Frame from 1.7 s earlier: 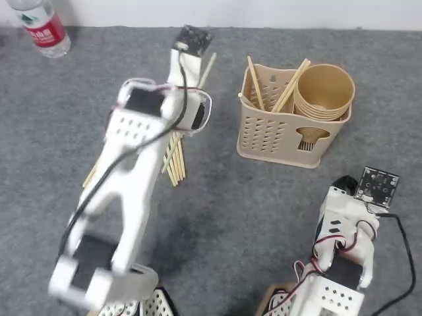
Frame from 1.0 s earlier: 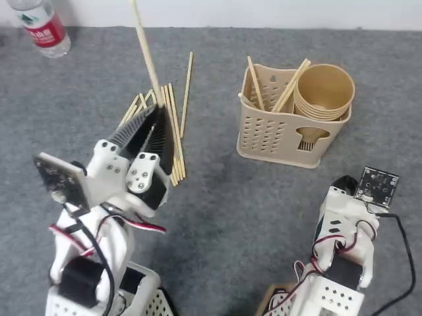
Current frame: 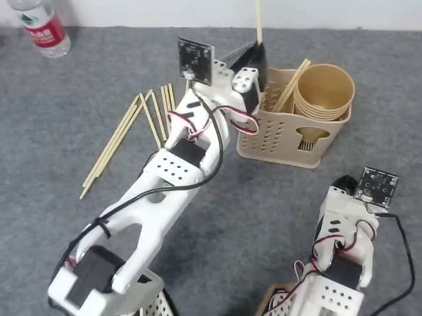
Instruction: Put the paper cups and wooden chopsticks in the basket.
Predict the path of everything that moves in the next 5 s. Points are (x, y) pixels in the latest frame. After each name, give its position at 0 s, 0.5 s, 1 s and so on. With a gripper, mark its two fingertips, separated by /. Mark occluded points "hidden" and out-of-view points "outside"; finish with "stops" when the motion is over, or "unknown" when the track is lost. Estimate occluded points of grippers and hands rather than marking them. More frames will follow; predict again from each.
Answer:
wooden chopstick: (260, 49) (260, 67) (261, 85) (262, 99) stops
wooden chopstick: (187, 95) (187, 95) (187, 95) (187, 95) (187, 95) (189, 95) (200, 95) (186, 104) (171, 96) (156, 76) (164, 103)
wooden chopstick: (177, 130) (177, 130) (177, 130) (177, 130) (177, 130) (177, 130) (177, 130) (161, 130) stops
left gripper: (256, 41)/(263, 43) (223, 53)/(235, 54) (189, 65)/(206, 65) (166, 77)/(187, 77) (180, 93)/(200, 94) (183, 103)/(200, 105) (191, 105)/(197, 108) (182, 105)/(187, 108) (172, 89)/(177, 93) (158, 68)/(163, 71) (166, 95)/(171, 99)

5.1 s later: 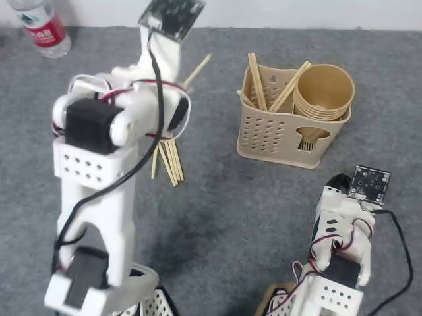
wooden chopstick: (166, 109) (174, 176) (173, 178) (173, 178) (173, 178) (172, 178) (170, 177) (177, 176) (189, 176) stops
wooden chopstick: (160, 130) (160, 130) (164, 130) (167, 130) (167, 130) (170, 130) (170, 130) (169, 130) (169, 129) (165, 122) (167, 94)
left gripper: (168, 101)/(173, 105) (165, 151)/(177, 155) (164, 155)/(180, 158) (162, 159)/(182, 160) (163, 155)/(179, 156) (165, 154)/(176, 154) (166, 154)/(173, 154) (164, 154)/(174, 154) (163, 154)/(175, 154) (161, 147)/(168, 147) (159, 127)/(166, 128)

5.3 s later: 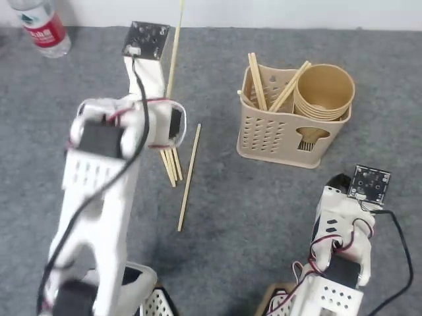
wooden chopstick: (189, 176) (189, 176) hidden hidden hidden (189, 176) (189, 176) (189, 176) (189, 176) (187, 173) (179, 156)
wooden chopstick: (173, 66) (191, 85) (225, 82) (270, 70) (276, 77) (278, 102) stops
left gripper: (162, 114)/(168, 115) (190, 105)/(198, 106) (226, 92)/(233, 93) (266, 78)/(273, 79) (271, 81)/(279, 84) (257, 80)/(274, 86) (187, 85)/(213, 88) (182, 128)/(205, 131) (187, 141)/(204, 145) (189, 137)/(200, 140) (187, 128)/(194, 131)

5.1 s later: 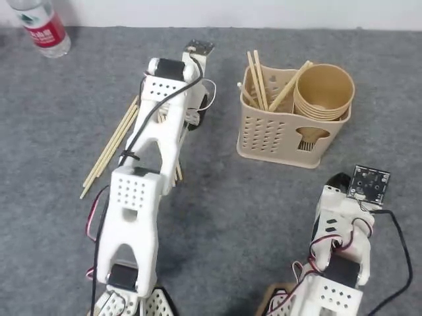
wooden chopstick: (177, 153) (181, 158) (235, 106) (260, 82) (264, 76) (277, 124) stops
wooden chopstick: (111, 140) (111, 140) (111, 140) (111, 140) (111, 140) (111, 140) hidden (110, 140) (109, 140) (107, 139) (99, 139)
left gripper: (187, 126)/(193, 129) (196, 119)/(202, 122) (246, 68)/(255, 71) (269, 44)/(278, 46) (272, 38)/(281, 39) (220, 41)/(239, 44) (129, 78)/(150, 76) (102, 129)/(122, 129) (106, 136)/(121, 140) (107, 132)/(119, 139) (103, 128)/(112, 133)

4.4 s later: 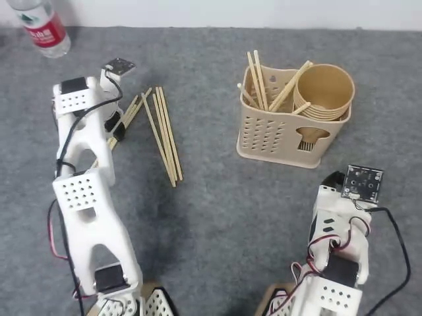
wooden chopstick: (109, 140) (101, 139) (93, 139) (89, 124) (92, 89) (123, 86) (178, 78) (245, 64) (273, 62) (278, 75) (286, 103)
left gripper: (107, 133)/(120, 140) (104, 129)/(114, 134) (100, 124)/(107, 129) (98, 107)/(104, 111) (98, 72)/(104, 74) (125, 74)/(132, 76) (177, 67)/(187, 69) (244, 37)/(256, 39) (271, 26)/(283, 26) (268, 31)/(280, 33) (203, 55)/(219, 57)

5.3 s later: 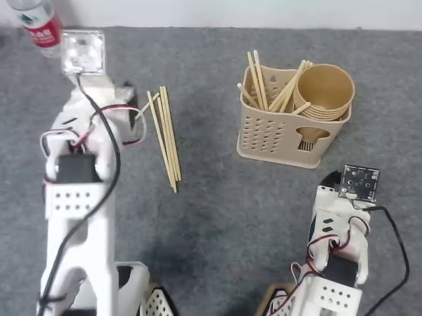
wooden chopstick: (123, 132) (123, 132) (123, 132) (122, 132) (118, 131) (115, 128) (107, 117) (124, 80) (198, 89) (237, 72) (267, 53)
left gripper: (109, 84)/(130, 84) (110, 98)/(129, 101) (110, 111)/(128, 118) (110, 123)/(126, 133) (105, 131)/(118, 139) (107, 131)/(114, 138) (103, 117)/(108, 122) (107, 90)/(112, 97) (170, 107)/(175, 112) (235, 65)/(244, 67) (264, 36)/(274, 36)

